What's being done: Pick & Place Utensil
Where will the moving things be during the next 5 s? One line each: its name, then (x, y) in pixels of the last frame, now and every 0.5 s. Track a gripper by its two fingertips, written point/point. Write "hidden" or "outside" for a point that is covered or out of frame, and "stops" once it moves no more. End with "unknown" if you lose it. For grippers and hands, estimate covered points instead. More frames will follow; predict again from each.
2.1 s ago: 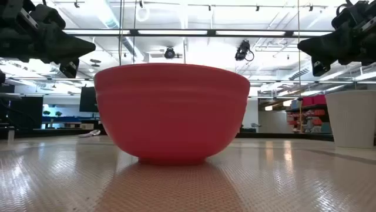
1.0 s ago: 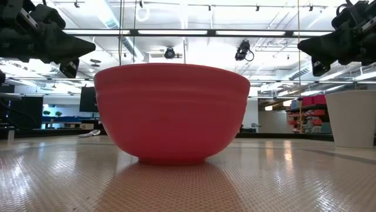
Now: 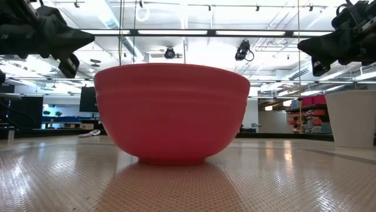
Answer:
robot's left gripper: (94, 39)/(94, 38) (69, 25)/(69, 25) (29, 16)/(28, 15) outside outside outside outside outside outside outside outside

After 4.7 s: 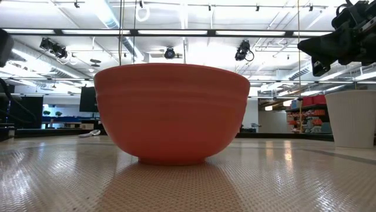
black-handled fork: hidden hidden hidden hidden hidden (23, 19) (61, 34) (109, 52) (146, 68) (145, 73) (143, 78)
robot's left gripper: outside outside outside outside outside outside (95, 24)/(93, 23) (121, 52)/(120, 51) (141, 73)/(140, 72) (143, 76)/(142, 75) (136, 84)/(135, 84)

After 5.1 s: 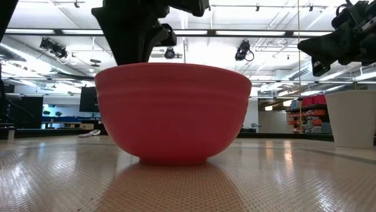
black-handled fork: (142, 79) (143, 81) (143, 82) (141, 88) (134, 94) (129, 99) stops
robot's left gripper: (135, 86)/(134, 86) (132, 88)/(131, 87) (135, 87)/(133, 86) (133, 94)/(132, 93) (138, 95)/(130, 93) (140, 86)/(132, 84) (150, 11)/(148, 7) (118, 24)/(121, 24) (93, 79)/(99, 82) (81, 121)/(88, 122) (83, 130)/(95, 129)

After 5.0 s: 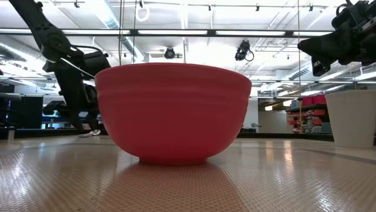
lavender-handled spoon: (90, 134) (91, 134) (92, 135) (94, 135) hidden (142, 12) (135, 10) (132, 28) (140, 69) (140, 80) (140, 83)
robot's left gripper: (83, 130)/(94, 129) (81, 136)/(89, 137) (86, 137)/(90, 138) (95, 136)/(99, 137) (113, 118)/(116, 118) (136, 49)/(136, 46) (123, 10)/(119, 1) (81, 16)/(69, 5) (137, 69)/(132, 65) (144, 83)/(139, 80) (143, 87)/(137, 84)

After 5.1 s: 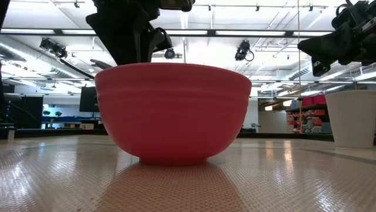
lavender-handled spoon: (140, 83) (145, 91) hidden hidden hidden hidden hidden hidden hidden hidden hidden
robot's left gripper: (143, 87)/(137, 84) (145, 93)/(139, 91) (146, 103)/(138, 101) (151, 70)/(140, 64) (172, 24)/(171, 17) (200, 92)/(210, 90) (190, 134)/(202, 133) (191, 139)/(198, 140) (190, 142)/(192, 142) (163, 129)/(164, 130) (133, 142)/(135, 142)
robot's right gripper: (301, 44)/(299, 46) (301, 44)/(299, 46) (301, 44)/(299, 46) (301, 44)/(299, 46) (301, 44)/(299, 46) (301, 44)/(299, 46) (301, 44)/(299, 46) (301, 44)/(299, 46) (301, 44)/(299, 46) (300, 21)/(299, 23) (303, 15)/(301, 18)

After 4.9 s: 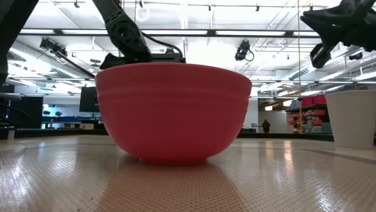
white ribbed cup: (353, 119) (353, 119) (353, 119) (353, 119) (353, 119) (353, 119) (352, 119) (348, 120) (342, 120) (329, 121) (316, 122)
robot's left gripper: (137, 142)/(138, 143) (138, 136)/(141, 137) (148, 134)/(153, 136) (172, 112)/(181, 114) (180, 109)/(190, 110) stops
robot's right gripper: (304, 14)/(302, 17) outside/(291, 1) outside/(311, 3) outside outside outside (357, 138)/outside (337, 139)/(375, 137) (323, 134)/(360, 133) (308, 128)/(343, 129) (286, 122)/(315, 122)

